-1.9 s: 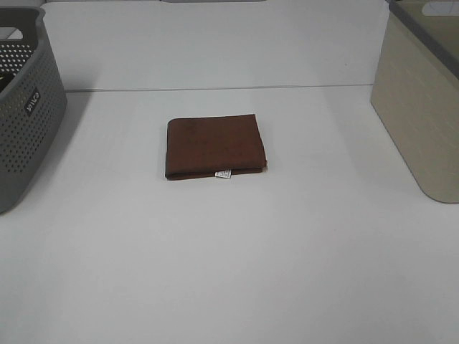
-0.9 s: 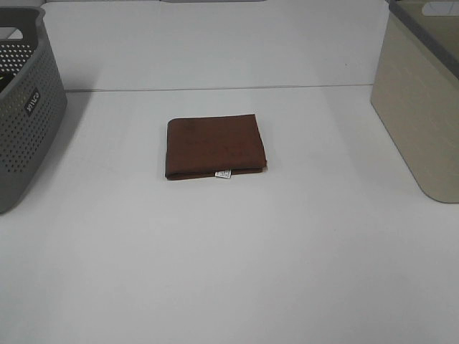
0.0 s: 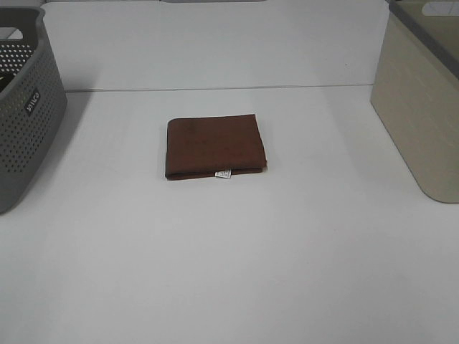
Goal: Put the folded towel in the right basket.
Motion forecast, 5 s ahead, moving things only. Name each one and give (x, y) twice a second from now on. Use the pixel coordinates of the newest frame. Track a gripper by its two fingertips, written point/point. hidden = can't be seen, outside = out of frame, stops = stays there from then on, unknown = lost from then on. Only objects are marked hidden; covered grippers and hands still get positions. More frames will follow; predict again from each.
folded brown towel: (215, 146) (215, 146) (215, 146) (215, 146) (215, 146) (215, 146) (215, 146) (215, 146) (214, 147) (215, 146) (242, 107)
black robot gripper: outside outside outside outside outside (285, 48)/(319, 51) (266, 81)/(300, 86) (247, 122)/(276, 130) (240, 135)/(259, 138) (236, 143)/(246, 141) (245, 87)/(252, 85)

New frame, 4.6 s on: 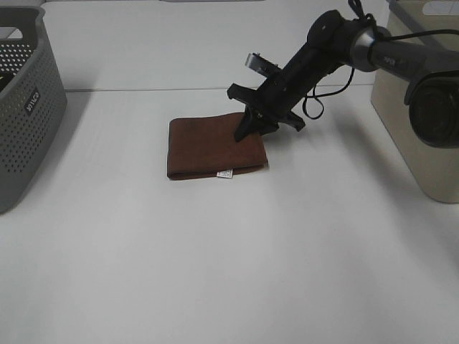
folded brown towel: (217, 145) (242, 107) hidden hidden hidden hidden hidden hidden hidden hidden hidden
black robot gripper: (237, 140)/(247, 138) (245, 87)/(252, 85) outside outside outside outside outside outside outside outside outside

